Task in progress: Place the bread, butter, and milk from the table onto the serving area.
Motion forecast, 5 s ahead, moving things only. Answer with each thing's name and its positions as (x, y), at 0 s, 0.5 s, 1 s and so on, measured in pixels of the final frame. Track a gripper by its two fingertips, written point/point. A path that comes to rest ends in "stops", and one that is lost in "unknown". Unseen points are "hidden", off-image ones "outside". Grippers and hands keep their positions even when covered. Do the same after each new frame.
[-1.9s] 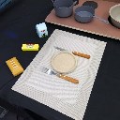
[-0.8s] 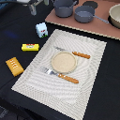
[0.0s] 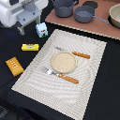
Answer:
orange toy bread loaf: (15, 67) (15, 67) (15, 67) (15, 67) (15, 67) (15, 67) (15, 66) (17, 62) (20, 53) (29, 46) (45, 47)
gripper: (24, 29)/(37, 20) (14, 47)/(28, 37) (7, 56)/(23, 47) (5, 63)/(21, 53) (5, 67)/(20, 58) (5, 69)/(20, 60) (9, 67)/(18, 61) (7, 63)/(17, 58) (8, 55)/(19, 49) (23, 44)/(33, 38) (38, 47)/(47, 40)

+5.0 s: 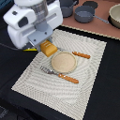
orange toy bread loaf: (47, 47) (58, 54) (66, 59) (67, 60) (65, 61) stops
gripper: (39, 47)/(49, 41) (51, 54)/(59, 47) (60, 58)/(67, 52) (61, 59)/(68, 53) (58, 61)/(69, 52) (52, 55)/(65, 45) (38, 46)/(52, 37) (31, 43)/(41, 32) (31, 45)/(36, 33) (31, 48)/(33, 37) (31, 51)/(32, 40)

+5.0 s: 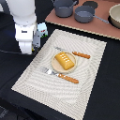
yellow butter box: (30, 47) (30, 47) (31, 48) (33, 41) (36, 36) (38, 44) (40, 52) (42, 61) (44, 75) (47, 86) (50, 90)
gripper: (31, 51)/(32, 40) (31, 52)/(31, 42) (31, 49)/(31, 44) (33, 42)/(34, 38) (36, 36)/(37, 32) (38, 40)/(39, 35) (39, 50)/(41, 45) (40, 63)/(42, 56) (41, 76)/(43, 69) (45, 89)/(47, 82) (52, 94)/(55, 83)

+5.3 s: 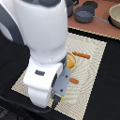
gripper: (52, 92)/(58, 76) (49, 74)/(56, 55) (46, 56)/(52, 40) (44, 42)/(48, 28) (40, 36)/(43, 23) (37, 36)/(39, 25) (32, 34)/(41, 25) (33, 28)/(46, 23) (37, 25)/(50, 19) (39, 27)/(51, 22) (38, 29)/(50, 23)

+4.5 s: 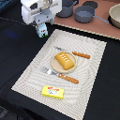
light blue milk carton: (42, 30) (42, 30) (42, 30) (42, 30) (45, 26) (50, 22) (59, 18) (68, 13) (70, 20) (71, 30) (72, 40)
gripper: (39, 27)/(51, 22) (38, 29)/(50, 23) (36, 29)/(48, 24) (37, 29)/(48, 25) (39, 28)/(47, 25) (44, 17)/(52, 14) (54, 8)/(63, 4) (64, 6)/(73, 2) (70, 22)/(79, 18) (70, 33)/(79, 29) (68, 38)/(79, 33)

